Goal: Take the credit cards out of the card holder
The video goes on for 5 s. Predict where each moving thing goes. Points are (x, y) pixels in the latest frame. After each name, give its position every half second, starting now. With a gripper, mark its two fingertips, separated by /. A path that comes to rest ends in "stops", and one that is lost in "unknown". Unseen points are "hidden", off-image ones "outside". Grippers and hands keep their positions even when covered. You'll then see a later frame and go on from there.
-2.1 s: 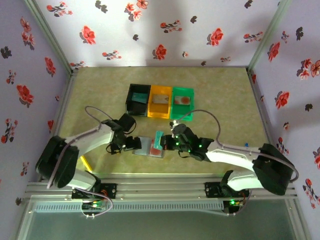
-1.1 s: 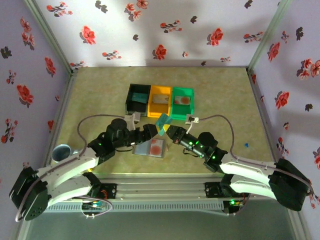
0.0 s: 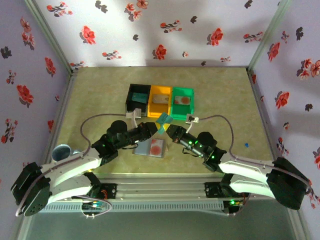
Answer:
teal credit card: (163, 124) (157, 123) (154, 142) (155, 143) (156, 144) (156, 141) (156, 137) (155, 134) (147, 116) (138, 101) (137, 95)
robot's left gripper: (159, 126)/(160, 125) (153, 125)/(153, 125) (151, 142)/(151, 142) (152, 144)/(152, 144) (153, 144)/(153, 144) (152, 141)/(155, 141) (153, 140)/(156, 140) (154, 138)/(154, 138) (148, 125)/(148, 125) (135, 105)/(136, 105) (136, 94)/(137, 94)
robot's right gripper: (165, 125)/(165, 125) (166, 128)/(171, 129) (169, 130)/(174, 129) (163, 137)/(165, 136) (162, 142)/(162, 141) (162, 139)/(162, 139) (164, 133)/(164, 133) (163, 133)/(163, 133) (170, 126)/(178, 125) (181, 128)/(198, 125) (181, 130)/(199, 127)

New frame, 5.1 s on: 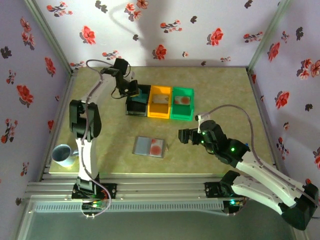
robot's left gripper: (137, 94)/(137, 94) (137, 94)/(137, 94) (138, 98)/(138, 98) (138, 97)/(139, 97) (139, 96)/(140, 95) (136, 95)/(140, 94) (127, 83)/(133, 81) (137, 111)/(145, 109) (152, 136)/(158, 133) (150, 143)/(155, 139) (150, 146)/(153, 143)
robot's right gripper: (181, 130)/(199, 127) (180, 133)/(197, 129) (179, 133)/(196, 130) (178, 133)/(195, 130) (177, 134)/(194, 130) (177, 134)/(194, 130) (177, 134)/(194, 130) (176, 136)/(192, 133) (167, 143)/(179, 143) (163, 144)/(168, 145) (161, 144)/(164, 145)

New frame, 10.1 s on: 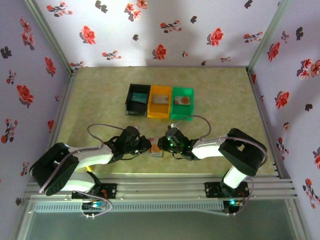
robot's left gripper: (151, 145)/(152, 145) (151, 145)/(152, 144) (151, 141)/(152, 141) (150, 146)/(151, 146) (150, 148)/(151, 148) (150, 149)/(150, 149) (150, 149)/(150, 148) (148, 148)/(150, 147) (148, 148)/(151, 147) stops

